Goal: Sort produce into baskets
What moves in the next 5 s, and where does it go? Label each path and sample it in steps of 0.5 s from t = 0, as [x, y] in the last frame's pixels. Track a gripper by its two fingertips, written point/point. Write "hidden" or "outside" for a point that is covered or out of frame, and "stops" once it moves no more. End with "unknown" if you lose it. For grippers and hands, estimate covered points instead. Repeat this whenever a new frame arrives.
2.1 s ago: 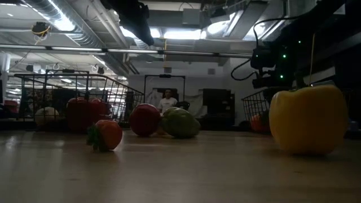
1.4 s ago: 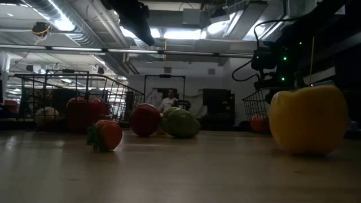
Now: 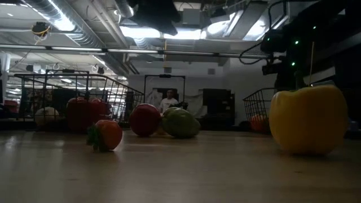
red strawberry: [105, 136] [105, 136] [105, 136] [105, 136] [105, 136] [105, 136] [108, 134] [123, 124] [139, 114] [174, 86] [223, 45]
robot's left gripper: [176, 35]/[178, 22] [183, 34]/[188, 21] [181, 27]/[184, 9] [167, 47]/[162, 25] [124, 81]/[106, 68] [116, 119]/[95, 119] [114, 136]/[93, 144] [113, 138]/[101, 143] [120, 131]/[112, 134] [207, 70]/[209, 69] [242, 37]/[248, 35]
robot's right gripper: [280, 109]/[284, 104] [277, 91]/[279, 92] [273, 77]/[270, 85] [263, 58]/[258, 71] [271, 47]/[261, 64] [277, 43]/[264, 61] [275, 44]/[263, 61] [271, 39]/[259, 57] [270, 39]/[259, 57] [251, 16]/[248, 43] [248, 7]/[250, 39]

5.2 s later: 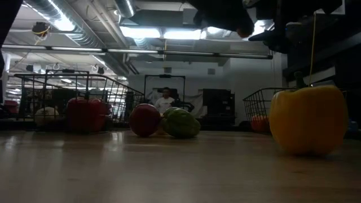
red strawberry: [243, 29] [248, 23] [248, 23] [247, 25] [247, 27] hidden hidden hidden hidden hidden hidden
robot's left gripper: [246, 31]/[252, 29] [249, 23]/[256, 20] [250, 21]/[257, 19] [249, 24]/[256, 21] [248, 24]/[256, 22] [243, 28]/[256, 24] [232, 36]/[243, 32] [227, 42]/[237, 39] stops
robot's right gripper: [248, 7]/[250, 39] outside/[245, 32] [238, 7]/[239, 39] [238, 14]/[239, 34] [238, 17]/[239, 32] [234, 23]/[236, 37] [234, 53]/[238, 62] [258, 84]/[264, 86] [275, 104]/[282, 104] [271, 111]/[278, 111] [274, 118]/[281, 118]

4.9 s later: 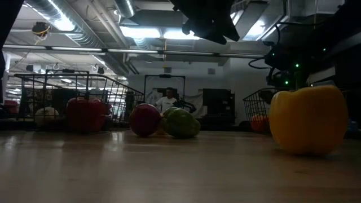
robot's left gripper: [227, 42]/[238, 39] [227, 42]/[238, 39] [224, 45]/[235, 43] [219, 51]/[230, 50] [196, 68]/[204, 68] [168, 70]/[173, 67] [168, 70]/[175, 67] [166, 72]/[175, 69] [153, 83]/[166, 79] [156, 97]/[172, 94] [153, 113]/[169, 112]
robot's right gripper: [274, 118]/[281, 117] [273, 118]/[281, 118] [273, 119]/[283, 118] [270, 100]/[278, 98] [259, 81]/[266, 82] [255, 79]/[261, 82] stops

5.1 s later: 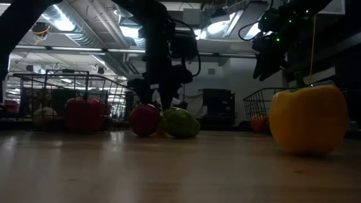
yellow lemon: [166, 122] [166, 122] [166, 122] hidden hidden hidden [202, 103] [235, 65] [258, 55] [269, 80] hidden
red bell pepper: [86, 114] [84, 114] [82, 114] [79, 115] [75, 115] stops
robot's left gripper: [150, 115]/[165, 115] [152, 117]/[168, 116] [155, 113]/[170, 111] [152, 119]/[169, 118] [162, 125]/[179, 123] [168, 128]/[181, 126] [192, 115]/[203, 112] [235, 65]/[245, 56] [258, 46]/[269, 34] [269, 78]/[280, 69] [269, 80]/[281, 73]
robot's right gripper: [255, 79]/[261, 82] [255, 79]/[261, 82] [255, 79]/[261, 82] [255, 79]/[261, 82] [255, 79]/[261, 82] [255, 79]/[261, 82] [260, 55]/[263, 58] [269, 56]/[271, 61] [266, 57]/[270, 60] stops

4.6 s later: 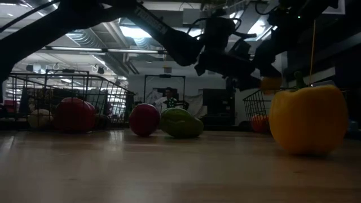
robot's left gripper: [269, 81]/[281, 73] [269, 80]/[281, 73] [268, 81]/[282, 72] [261, 75]/[274, 65] [224, 70]/[234, 66] [174, 81]/[182, 78] [152, 100]/[158, 100] [147, 114]/[153, 115] [146, 118]/[150, 120] [146, 119]/[147, 120] [146, 120]/[144, 122]

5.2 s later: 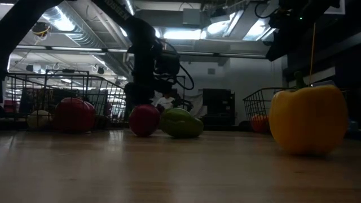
yellow lemon: hidden hidden hidden [201, 82] [245, 51] [266, 56] [266, 77] hidden hidden hidden hidden
robot's left gripper: [142, 123]/[139, 125] [147, 124]/[145, 126] [158, 117]/[158, 119] [202, 84]/[207, 83] [241, 40]/[249, 33] [264, 52]/[275, 47] [261, 75]/[272, 72] [258, 78]/[272, 73] [258, 76]/[272, 71] [249, 67]/[263, 60] [209, 75]/[221, 70]

